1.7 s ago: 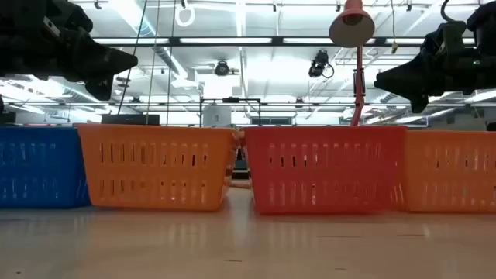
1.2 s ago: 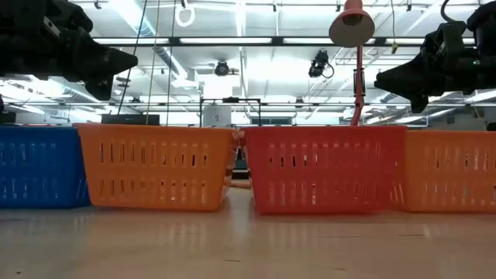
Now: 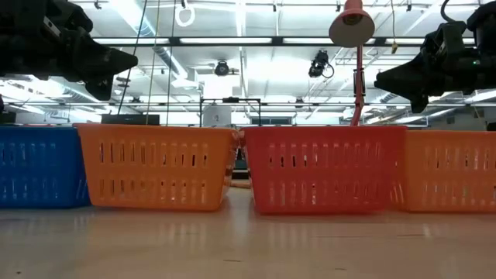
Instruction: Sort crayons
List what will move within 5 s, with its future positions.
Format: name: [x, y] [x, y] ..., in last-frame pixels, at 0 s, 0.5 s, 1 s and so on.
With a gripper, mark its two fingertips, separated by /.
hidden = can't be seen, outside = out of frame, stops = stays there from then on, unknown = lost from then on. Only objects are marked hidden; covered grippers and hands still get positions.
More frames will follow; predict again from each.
robot's left gripper: [135, 60]/[135, 60] [135, 60]/[135, 60] [135, 60]/[135, 60] [131, 9]/[131, 9] [132, 13]/[132, 12] [134, 21]/[134, 21] outside outside [166, 21]/[166, 21] [191, 51]/[193, 50] [202, 80]/[207, 80]
robot's right gripper: [376, 79]/[374, 85] [376, 79]/[374, 85] [376, 79]/[374, 85] [375, 66]/[376, 71] [380, 46]/[380, 53] [380, 46]/[379, 53] [383, 26]/[380, 35] [353, 33]/[353, 41] [292, 80]/[295, 84] [288, 130]/[292, 131] [296, 170]/[302, 169]

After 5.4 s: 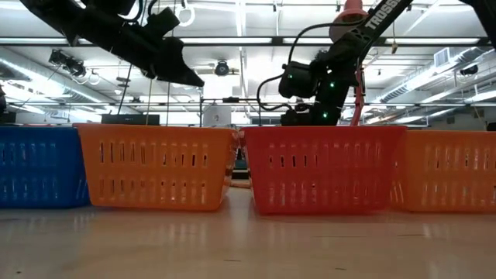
robot's left gripper: [198, 86]/[203, 86] [190, 103]/[193, 104] [199, 86]/[203, 86] [203, 88]/[207, 89] stops
robot's right gripper: [303, 177]/[304, 173] [294, 170]/[297, 168] [290, 164]/[296, 164] [299, 180]/[306, 179] [300, 185]/[306, 184] [301, 183]/[301, 183] [294, 172]/[295, 172] [257, 169]/[263, 169] [260, 181]/[267, 179] [248, 171]/[255, 171] [248, 188]/[255, 187]

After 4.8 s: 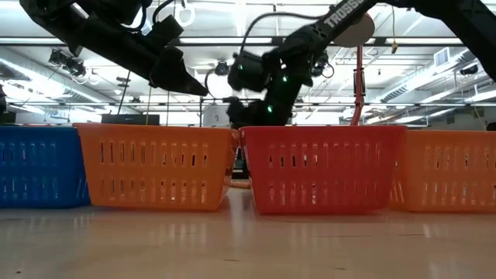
pink crayon: hidden hidden hidden hidden hidden [337, 105] [410, 114] hidden hidden hidden hidden
robot's left gripper: [204, 92]/[208, 92] [204, 92]/[208, 92] [204, 92]/[208, 92] [204, 92]/[208, 92] [204, 92]/[208, 92] [203, 94]/[207, 94] [213, 77]/[216, 75] [215, 73]/[217, 72] [209, 89]/[212, 87] [182, 128]/[183, 128] [181, 129]/[184, 127]
robot's right gripper: [246, 178]/[253, 177] [252, 189]/[256, 188] [256, 190]/[258, 190] [266, 168]/[267, 168] [282, 138]/[283, 138] [336, 104]/[337, 106] [404, 120]/[407, 121] [404, 138]/[413, 140] [356, 110]/[364, 113] [293, 112]/[297, 113] [246, 105]/[248, 106]

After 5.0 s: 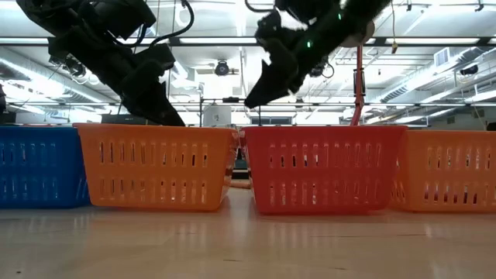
red-orange crayon: hidden hidden hidden hidden hidden hidden hidden [220, 136] [229, 122] [232, 109] [212, 86]
robot's left gripper: [181, 129]/[184, 127] [153, 142]/[157, 141] [152, 162]/[156, 164] [156, 179]/[160, 180] [158, 185]/[159, 186] [162, 175]/[162, 175] [181, 162]/[181, 161] [209, 141]/[209, 141] [222, 126]/[222, 126] [223, 118]/[222, 118] [202, 94]/[199, 95]
robot's right gripper: [246, 105]/[248, 106] [244, 105]/[247, 106] [244, 105]/[246, 106] [244, 105]/[246, 106] [244, 105]/[246, 106] [244, 106]/[247, 107] [243, 109]/[244, 109] [235, 103]/[239, 105] [234, 99]/[238, 102] [256, 54]/[257, 64] [283, 65]/[285, 74]

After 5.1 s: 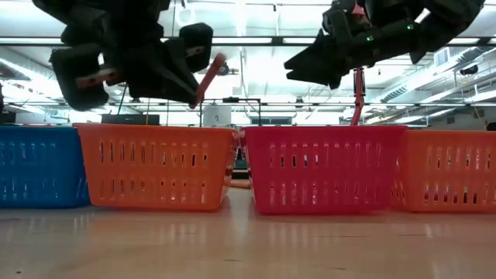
orange crayon: [241, 184] [241, 184] [241, 184] [241, 184] [241, 184] [241, 184] [244, 184] [246, 184] [238, 163] [223, 128] [209, 93]
robot's left gripper: [200, 97]/[196, 98] [197, 116]/[186, 124] [226, 102]/[219, 109] [217, 131]/[215, 133] [254, 143]/[251, 146] [250, 176]/[246, 180] [250, 186]/[246, 189] [245, 189]/[245, 189] [240, 175]/[239, 175] [236, 126]/[235, 126] [213, 85]/[210, 85]
robot's right gripper: [285, 66]/[287, 76] [287, 62]/[288, 74] [288, 67]/[290, 78] [288, 66]/[290, 77] [288, 67]/[290, 77] [288, 68]/[291, 79] [288, 68]/[290, 78] [288, 67]/[290, 78] [291, 67]/[293, 77] [305, 61]/[307, 70] [302, 64]/[304, 73]

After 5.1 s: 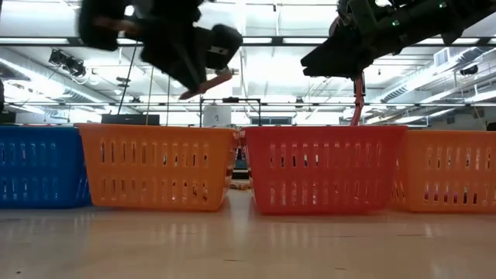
orange crayon: [242, 186] [242, 186] [242, 186] [242, 186] [242, 186] hidden hidden hidden hidden [222, 107] [198, 94]
robot's left gripper: [201, 90]/[198, 90] [194, 158]/[181, 161] [218, 121]/[202, 127] [243, 140]/[236, 144] [250, 175]/[243, 179] [247, 189]/[240, 192] [239, 192]/[233, 195] [234, 195]/[234, 195] [232, 156]/[231, 157] [220, 99]/[217, 99] [188, 117]/[183, 117]

